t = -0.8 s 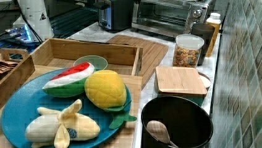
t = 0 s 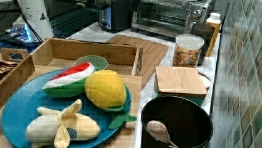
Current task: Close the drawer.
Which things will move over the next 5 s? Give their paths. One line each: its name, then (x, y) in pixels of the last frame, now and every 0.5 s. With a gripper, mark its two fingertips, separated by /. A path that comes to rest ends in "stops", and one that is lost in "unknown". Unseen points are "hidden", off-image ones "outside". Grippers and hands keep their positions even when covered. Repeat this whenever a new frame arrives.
wooden drawer: (87, 60) (87, 60) (87, 60) (87, 60) (87, 60) (87, 60) (85, 62) (82, 68) (79, 74) hidden hidden
light green bowl: (90, 65) (90, 65) (90, 65) (90, 65) (90, 65) (90, 65) (89, 68) (86, 73) (82, 78) hidden hidden
robot gripper: outside outside outside outside (112, 29)/(114, 27) (108, 38)/(109, 36) (103, 46)/(104, 44) (98, 52)/(99, 50) (93, 58)/(94, 56) (82, 66)/(84, 64) (77, 71)/(79, 69)

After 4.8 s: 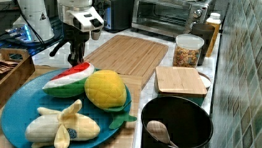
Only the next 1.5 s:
robot gripper: (76, 71)/(78, 69) (80, 72)/(82, 69) (83, 72)/(84, 70) (84, 73)/(86, 71)

